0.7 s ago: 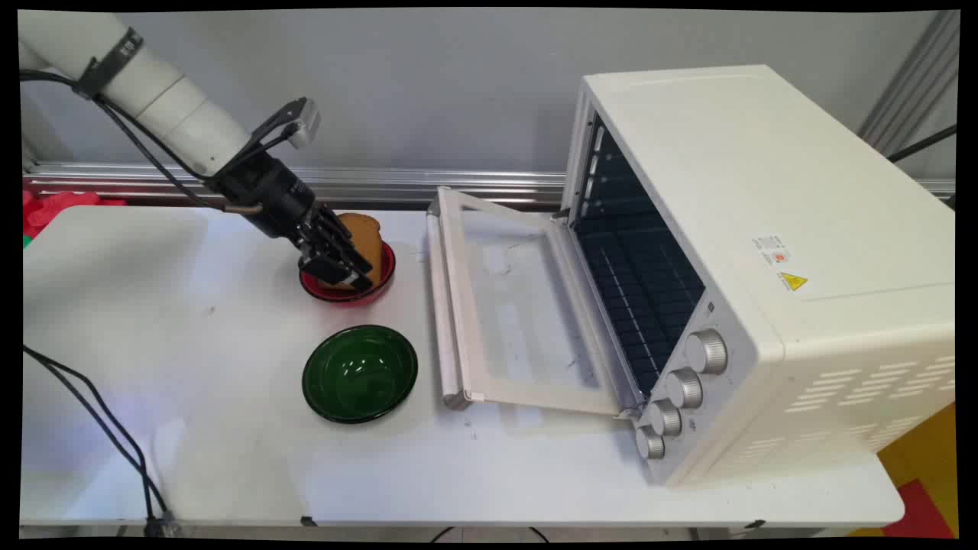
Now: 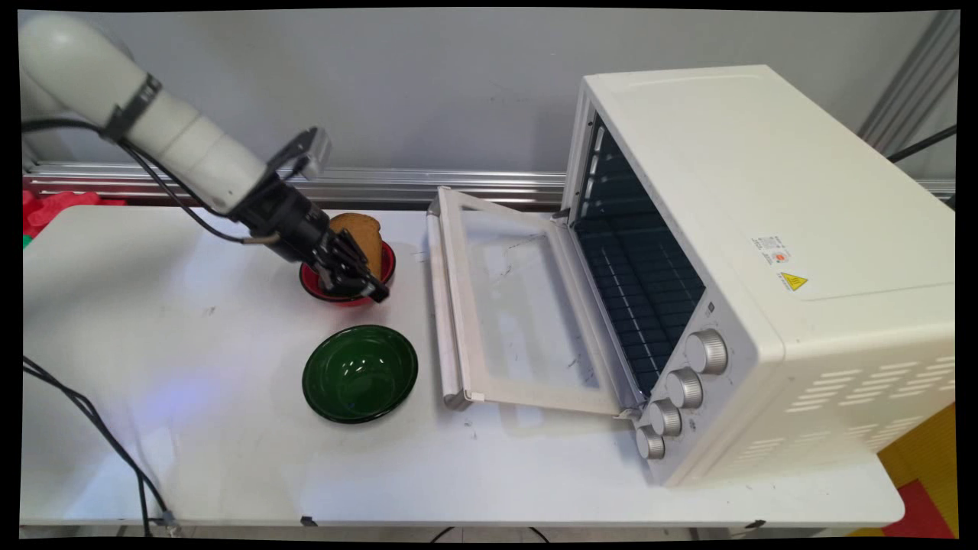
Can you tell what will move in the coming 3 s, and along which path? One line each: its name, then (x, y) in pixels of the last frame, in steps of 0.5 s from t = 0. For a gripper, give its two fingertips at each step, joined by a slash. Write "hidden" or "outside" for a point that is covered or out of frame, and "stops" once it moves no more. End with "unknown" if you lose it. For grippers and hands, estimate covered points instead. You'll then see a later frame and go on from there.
oven door with glass window: (516, 302) (516, 302) (517, 302) (521, 297) (532, 286) (545, 274) (553, 267)
black robot gripper: (379, 298)/(384, 292) (411, 313)/(416, 307) (435, 314)/(439, 307) (453, 291)/(456, 285) (465, 267)/(468, 261) (482, 250)/(485, 244) (494, 241)/(497, 235)

